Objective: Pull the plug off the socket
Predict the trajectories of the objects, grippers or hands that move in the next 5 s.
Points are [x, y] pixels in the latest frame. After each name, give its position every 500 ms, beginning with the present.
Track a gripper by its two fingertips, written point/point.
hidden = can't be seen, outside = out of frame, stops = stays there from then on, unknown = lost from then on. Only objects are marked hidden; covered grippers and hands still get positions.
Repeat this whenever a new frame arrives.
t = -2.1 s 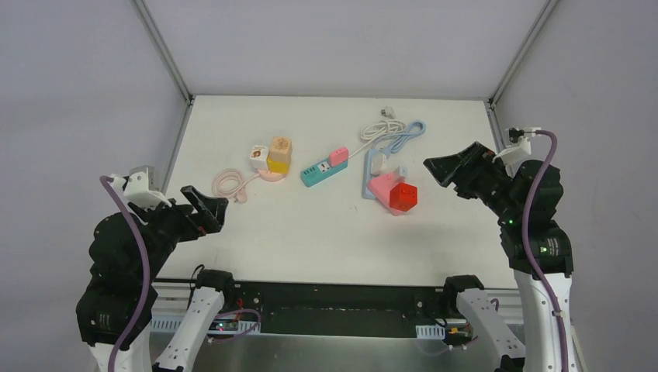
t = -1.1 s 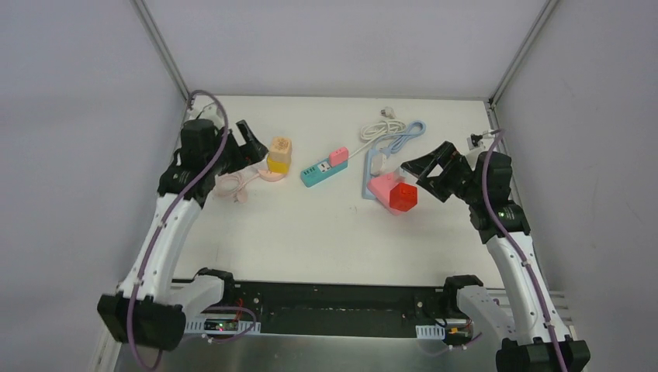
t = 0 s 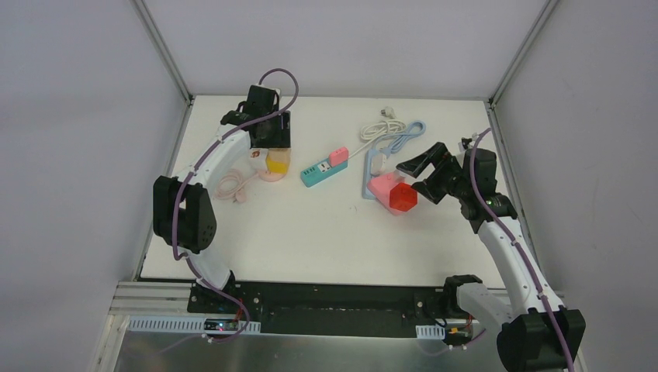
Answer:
beige cube plug: [280, 149] [274, 168] [267, 193] [268, 192] [268, 192] [271, 194] [282, 209] [283, 207] [286, 207] stops
yellow cube plug: [278, 163] [273, 181] [266, 205] [266, 205] [266, 204] [270, 205] [282, 217] stops
white cube plug: [258, 157] [252, 174] [245, 197] [246, 198] [245, 197] [250, 197] [264, 208] [267, 206] [270, 204] stops
round pink socket: [271, 169] [267, 185] [261, 209] [261, 209] [260, 208] [265, 210] [278, 220] stops
coiled pink cord: [230, 185] [224, 201] [216, 222] [215, 222] [215, 222] [218, 222] [230, 225] stops
robot's left gripper: [272, 144]/[288, 143] [269, 156]/[283, 155] [252, 190]/[278, 187] [224, 190]/[247, 175] [215, 202]/[236, 184] [222, 207]/[243, 190] [258, 212]/[274, 199] [263, 217]/[273, 209] [269, 212]/[274, 209] stops
robot's right gripper: [398, 166]/[412, 184] [384, 171]/[399, 188] [337, 191]/[357, 199] [283, 200]/[302, 187] [263, 200]/[277, 179] [275, 207]/[284, 192] [280, 223]/[300, 203] [280, 219]/[295, 202] stops

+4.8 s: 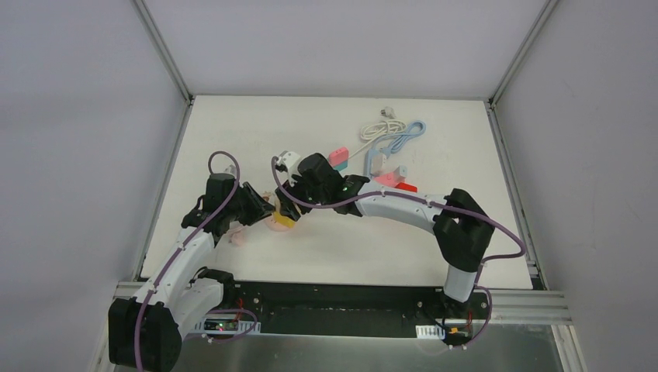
beige cube plug: [288, 207] [290, 207] [289, 207] [293, 207] [290, 208] [289, 208] [289, 208] [290, 207] [291, 206] [293, 200] [285, 176]
robot's right gripper: [281, 213]/[293, 199] [285, 213]/[296, 200] [284, 213]/[296, 200] [285, 212]/[298, 200] [286, 216]/[298, 202] [286, 217]/[298, 203] [286, 216]/[298, 202] [286, 216]/[298, 201] [287, 215]/[299, 201] [287, 212]/[299, 199] [280, 187]/[291, 176]

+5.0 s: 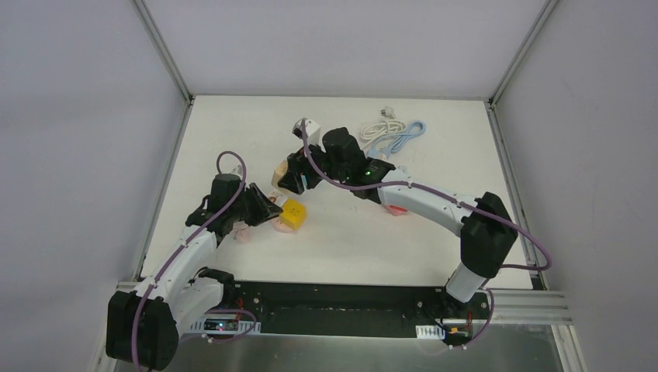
beige cube plug: [285, 174] [311, 157] [351, 193] [358, 230] [355, 235] [353, 226] stops
robot's left gripper: [275, 216]/[278, 213] [266, 219]/[275, 213] [251, 201]/[274, 189] [249, 208]/[274, 197] [251, 211]/[275, 200] [247, 211]/[272, 201] [249, 216]/[271, 203] [258, 217]/[276, 203] [268, 218]/[281, 206] [272, 215]/[281, 207] [274, 214]/[280, 209]
robot's right gripper: [279, 185]/[290, 173] [301, 166]/[316, 158] [348, 191]/[366, 189] [347, 230]/[364, 230] [342, 235]/[367, 235] [328, 216]/[354, 212] [284, 216]/[307, 201] [288, 221]/[303, 209] [292, 227]/[310, 212] stops

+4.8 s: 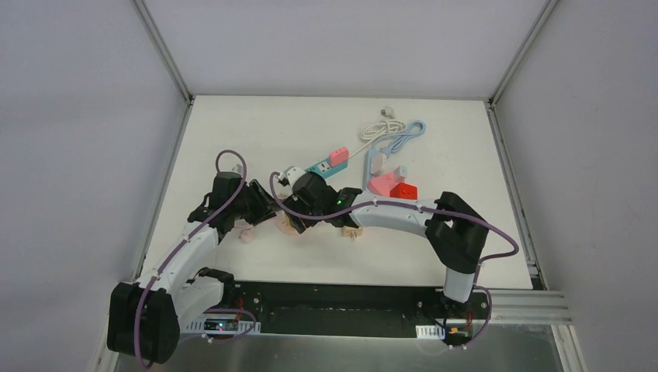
yellow cube plug: [295, 217] [294, 218] hidden [295, 219] [295, 219] [296, 218] [296, 218] [295, 218] [299, 205] [304, 187] [340, 183]
robot's left gripper: [273, 214]/[279, 208] [275, 214]/[279, 210] [275, 213]/[279, 210] [275, 213]/[279, 210] [276, 212]/[279, 209] [276, 211]/[279, 209] [276, 211]/[278, 209] [275, 211]/[278, 209] [275, 211]/[278, 209] [275, 210]/[278, 208] [258, 208]/[277, 196]
robot's right gripper: [293, 223]/[307, 211] [293, 224]/[307, 211] [292, 225]/[306, 211] [293, 226]/[307, 213] [293, 226]/[307, 213] [292, 225]/[306, 212] [293, 225]/[307, 212] [294, 225]/[308, 212] [293, 224]/[307, 211] [300, 193]/[316, 184] [337, 181]/[354, 182]

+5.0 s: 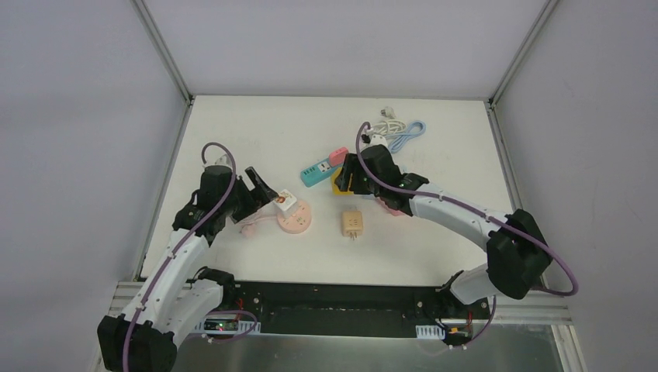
yellow cube plug: [343, 183] [338, 198] stops
robot's left gripper: [257, 207]/[276, 194] [240, 214]/[264, 199] [244, 222]/[266, 208] [256, 226]/[272, 215] [265, 228]/[275, 220] [278, 225]/[284, 219] [280, 223]/[285, 217] [281, 221]/[284, 218] [280, 223]/[281, 221] stops
robot's right gripper: [337, 181]/[354, 182] [332, 195]/[347, 198] [330, 190]/[354, 194] [299, 192]/[325, 188] [279, 208]/[304, 199] [280, 209]/[299, 200] [281, 207]/[299, 199] [282, 206]/[300, 198] [277, 205]/[294, 194] stops

